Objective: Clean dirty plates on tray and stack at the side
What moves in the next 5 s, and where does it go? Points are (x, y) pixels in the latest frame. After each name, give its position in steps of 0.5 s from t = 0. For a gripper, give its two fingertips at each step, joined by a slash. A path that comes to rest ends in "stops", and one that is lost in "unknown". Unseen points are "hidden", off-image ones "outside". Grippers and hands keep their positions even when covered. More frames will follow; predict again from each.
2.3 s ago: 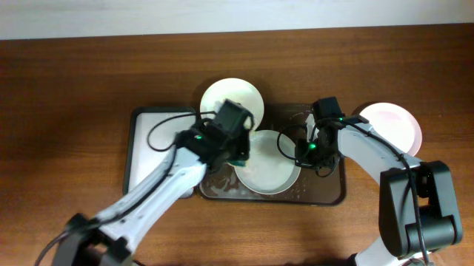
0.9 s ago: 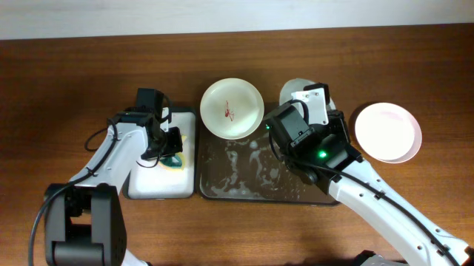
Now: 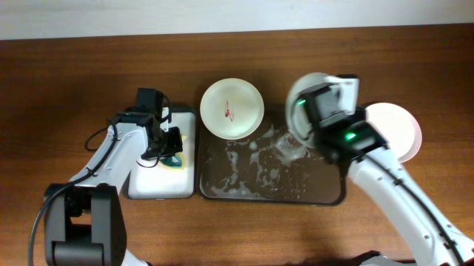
pale grey plate: (315, 110) (357, 111) (378, 117) stops
cream plate: (232, 109) (232, 109) (232, 109) (232, 109) (232, 109) (232, 109) (233, 113) (238, 136) (241, 147) (243, 143) (244, 140)
pink plate: (388, 132) (385, 130) (377, 123) (376, 121) (375, 120) hidden hidden hidden hidden hidden hidden
robot's left gripper: (173, 152)/(173, 152) (173, 152)/(173, 152) (173, 152)/(173, 152) (173, 152)/(173, 152) (173, 151)/(173, 151) (173, 151)/(173, 151) (173, 151)/(173, 151) (173, 150)/(173, 150) (173, 150)/(173, 150) (174, 150)/(174, 150) (182, 139)/(182, 139)
robot's right gripper: (350, 111)/(350, 111) (411, 137)/(411, 137) (395, 124)/(404, 133) (318, 108)/(328, 109) (286, 92)/(300, 88) (261, 96)/(274, 92) (262, 114)/(262, 114) (274, 151)/(274, 152) (269, 136)/(274, 137) (275, 146)/(275, 146) (275, 147)/(275, 147)

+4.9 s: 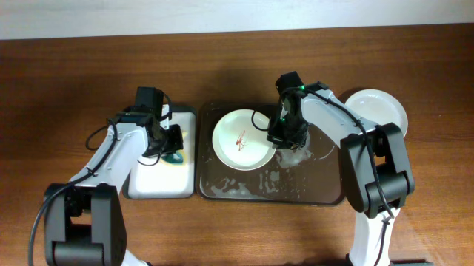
cream plate: (244, 140) (244, 140) (244, 140) (244, 140) (244, 141) (244, 142) (244, 143) (249, 138) (262, 128) (279, 116) (282, 108)
green and yellow sponge: (174, 148) (198, 145) (222, 141) (239, 137) (237, 130) (238, 133) (227, 134) (208, 131) (190, 140) (179, 145) (177, 145)
robot's left gripper: (176, 147)/(176, 147) (230, 125)/(230, 125) (248, 135)/(248, 135) (233, 144)/(233, 144) (235, 122)/(235, 122) (243, 130)/(243, 130) (228, 140)/(228, 140) (202, 130)/(202, 130) (183, 141)/(183, 141) (173, 146)/(186, 145) (156, 137)/(191, 134)
robot's right gripper: (275, 147)/(275, 147) (275, 148)/(275, 148) (275, 148)/(275, 148) (275, 148)/(275, 148) (274, 149)/(275, 149) (275, 149)/(275, 149) (275, 149)/(275, 150) (274, 144)/(275, 144) (281, 141)/(281, 141) (317, 112)/(318, 112) (310, 102)/(310, 102)

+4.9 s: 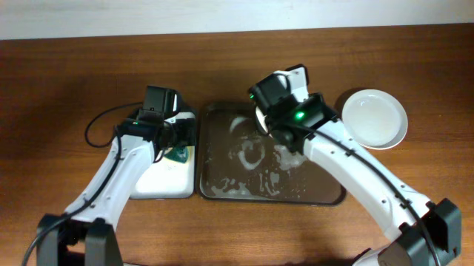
cream plate: (283, 109) (278, 104) (302, 102) (361, 98) (375, 114) (376, 118) stops
robot's right gripper: (312, 104)/(312, 103) (305, 101)/(305, 101) (311, 103)/(311, 103) (391, 113)/(391, 113) (397, 120)/(407, 130) (362, 156)/(363, 156) (340, 144)/(341, 144) (338, 148)/(338, 148) (350, 144)/(350, 144) (346, 144)/(346, 144) (340, 137)/(341, 137)

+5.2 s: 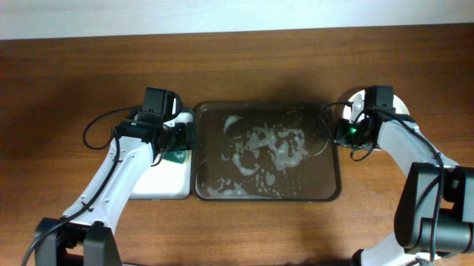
robot's left gripper: (155, 140)/(191, 138) (154, 136)/(190, 133) (143, 146)/(183, 141) (128, 168)/(170, 164) (128, 168)/(170, 164) (128, 168)/(170, 164) (128, 168)/(170, 165) (128, 168)/(170, 165) (128, 168)/(170, 165) (123, 170)/(164, 165) (122, 161)/(163, 162)
robot's right gripper: (336, 137)/(340, 138) (311, 128)/(326, 127) (321, 134)/(360, 130) (334, 170)/(375, 164) (332, 169)/(373, 163) (344, 164)/(389, 156) (335, 155)/(377, 149) (330, 163)/(369, 159) stops

